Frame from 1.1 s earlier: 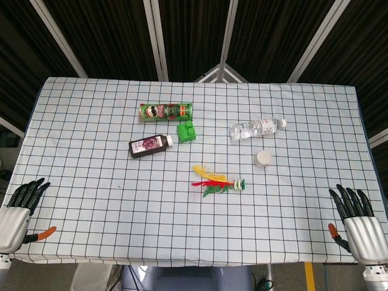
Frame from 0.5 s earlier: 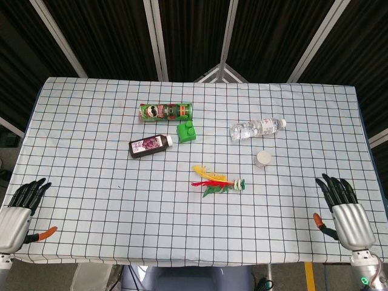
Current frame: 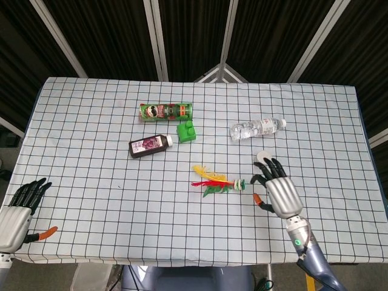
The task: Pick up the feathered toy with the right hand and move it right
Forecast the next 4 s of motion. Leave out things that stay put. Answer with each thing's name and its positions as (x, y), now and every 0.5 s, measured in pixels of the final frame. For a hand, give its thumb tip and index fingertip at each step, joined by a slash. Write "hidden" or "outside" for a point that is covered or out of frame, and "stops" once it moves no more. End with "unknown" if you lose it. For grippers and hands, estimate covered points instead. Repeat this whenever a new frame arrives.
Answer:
colorful feathered shuttlecock toy: (218, 182) (218, 182) (218, 182) (218, 183) (219, 182) (229, 176) (259, 165) (283, 159) (281, 162)
right robot hand: (255, 194)/(252, 182) (211, 196)/(209, 186) (200, 192)/(198, 184) (196, 190)/(195, 184) (196, 187)/(196, 184) (217, 177)/(218, 174) (263, 169)/(264, 159) (294, 178)/(295, 154) (299, 186)/(304, 153)

